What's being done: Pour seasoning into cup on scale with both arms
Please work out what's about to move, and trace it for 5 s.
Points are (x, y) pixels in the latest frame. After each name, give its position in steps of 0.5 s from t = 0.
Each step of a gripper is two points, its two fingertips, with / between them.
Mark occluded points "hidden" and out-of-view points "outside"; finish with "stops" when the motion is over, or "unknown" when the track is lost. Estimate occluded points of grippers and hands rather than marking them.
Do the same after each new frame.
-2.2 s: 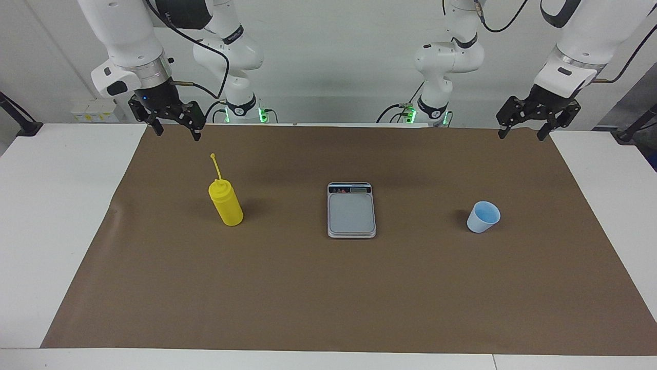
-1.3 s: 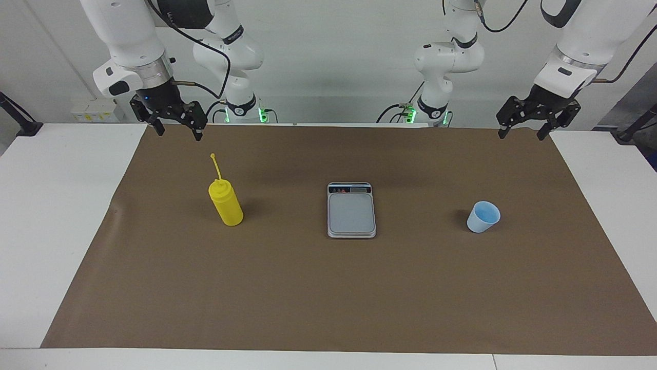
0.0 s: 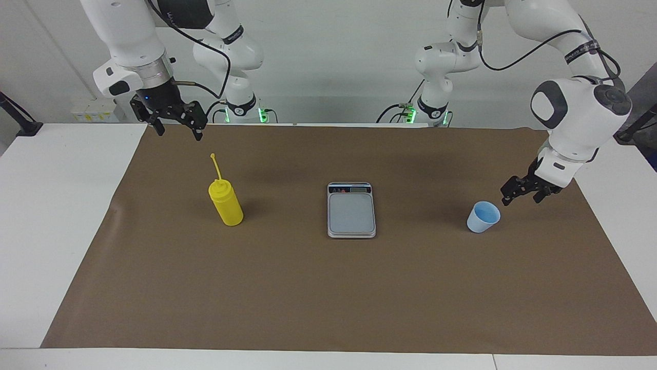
light blue cup: (483, 217) (483, 217) (483, 217) (483, 217) (491, 214) (486, 205) (450, 199) (407, 195) (379, 195) (364, 199) (355, 200)
robot's left gripper: (507, 203)/(537, 200) (495, 214)/(521, 210) (487, 218)/(512, 213) (486, 220)/(500, 216) (497, 216)/(498, 216) (505, 206)/(506, 206) (456, 199)/(457, 199) (415, 196)/(416, 196) (388, 195)/(389, 195) (373, 200)/(374, 200) (364, 199)/(365, 199)

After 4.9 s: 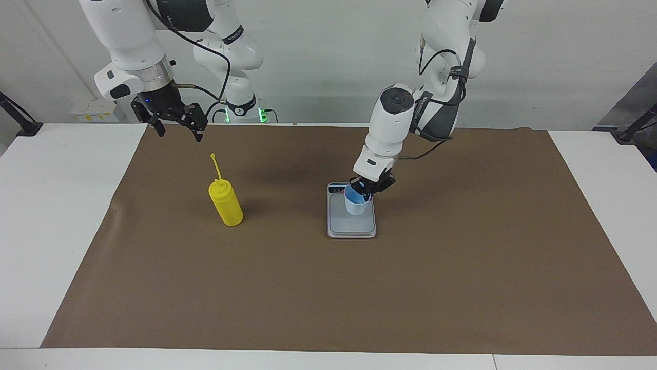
robot's left gripper: (366, 199)/(367, 199) (362, 200)/(363, 200) (362, 201)/(363, 201) (362, 202)/(362, 202) (355, 203)/(375, 200) (387, 204)/(415, 198) (438, 201)/(469, 197) (482, 186)/(515, 185) (513, 161)/(549, 162) (510, 139)/(548, 141) (508, 136)/(545, 137)
robot's right gripper: (164, 134)/(198, 139) (163, 134)/(198, 139) (164, 134)/(198, 139) (164, 133)/(198, 138) (164, 133)/(198, 138) (164, 133)/(198, 138) (162, 133)/(196, 138) (160, 134)/(195, 137) (147, 156)/(179, 145) (159, 171)/(186, 153) (170, 187)/(191, 165)

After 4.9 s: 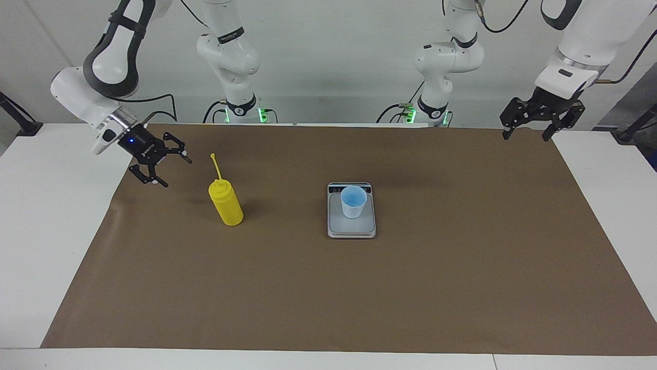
robot's right gripper: (169, 185)/(191, 163) (185, 195)/(204, 172) (191, 200)/(210, 177) (208, 209)/(225, 185) (222, 219)/(239, 195) (226, 219)/(243, 195) (229, 219)/(242, 199) (230, 218)/(240, 204) (227, 222)/(237, 207) (221, 223)/(231, 208) (215, 222)/(227, 206)

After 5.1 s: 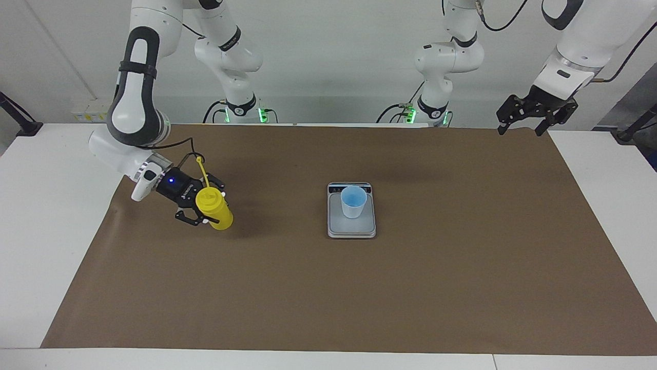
yellow squeeze bottle: (214, 207) (227, 203) (276, 203) (281, 200) (291, 204) (300, 207) (307, 207) (307, 209) (310, 208) (313, 208) (315, 208)
robot's right gripper: (220, 221)/(231, 205) (236, 223)/(248, 208) (267, 219)/(279, 206) (283, 215)/(289, 204) (291, 220)/(291, 211) (307, 221)/(302, 213) (309, 222)/(302, 214) (310, 223)/(302, 215) (316, 220)/(308, 212) stops

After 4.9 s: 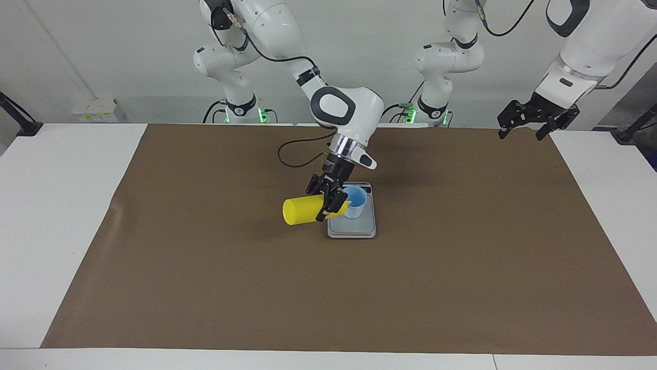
yellow squeeze bottle: (315, 208) (316, 209) (316, 209) (316, 205) (299, 201) (281, 197) (270, 194) (215, 205) (209, 203) (206, 206) (207, 213)
robot's right gripper: (319, 222)/(310, 215) (319, 223)/(310, 215) (319, 223)/(311, 215) (320, 220)/(312, 212) (300, 216)/(300, 206) (273, 210)/(281, 199) (241, 215)/(252, 201) (216, 221)/(226, 207) (211, 216)/(221, 201) (212, 222)/(222, 207) (214, 227)/(223, 213)

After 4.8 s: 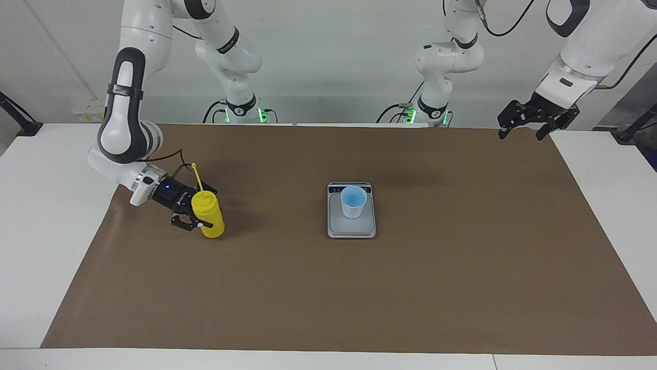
robot's right gripper: (214, 227)/(223, 212) (216, 227)/(225, 213) (214, 227)/(225, 210) (202, 229)/(220, 204) (189, 222)/(205, 199) (156, 217)/(175, 192) (144, 202)/(169, 177) (163, 178)/(197, 160) (168, 147)/(206, 143) (159, 130)/(197, 129) (153, 130)/(191, 129)

